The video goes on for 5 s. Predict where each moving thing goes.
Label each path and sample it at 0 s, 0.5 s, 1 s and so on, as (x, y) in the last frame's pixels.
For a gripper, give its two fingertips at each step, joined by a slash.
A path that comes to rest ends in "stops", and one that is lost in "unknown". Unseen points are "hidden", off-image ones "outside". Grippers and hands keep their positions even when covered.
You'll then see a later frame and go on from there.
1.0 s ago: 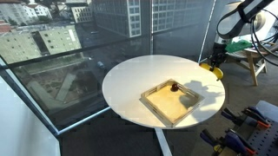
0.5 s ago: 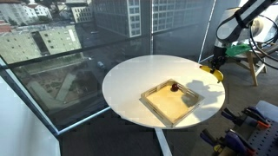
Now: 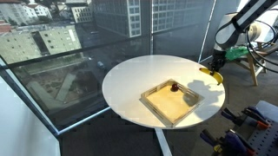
yellow banana: (213, 75) (212, 77) (210, 80) (210, 82) (208, 85) (208, 87) (208, 88) stops
gripper: (216, 74)/(212, 75) (214, 76)/(210, 78) (213, 79)/(209, 80) (212, 81)/(208, 82) (211, 84)/(207, 85) (211, 85)/(207, 87) (213, 83)/(205, 87) (213, 83)/(204, 86) (212, 82)/(203, 85) (210, 79)/(201, 83) (209, 77)/(201, 81)

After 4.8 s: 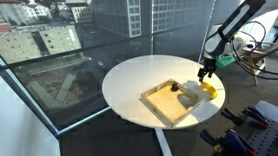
gripper: (209, 78)/(201, 82) (209, 76)/(200, 79) (209, 74)/(200, 78) (208, 73)/(199, 77) (209, 72)/(200, 76) (209, 69)/(200, 74) (209, 68)/(201, 73) (209, 67)/(201, 73) (211, 67)/(202, 73) (213, 69)/(203, 75) (214, 70)/(204, 76)

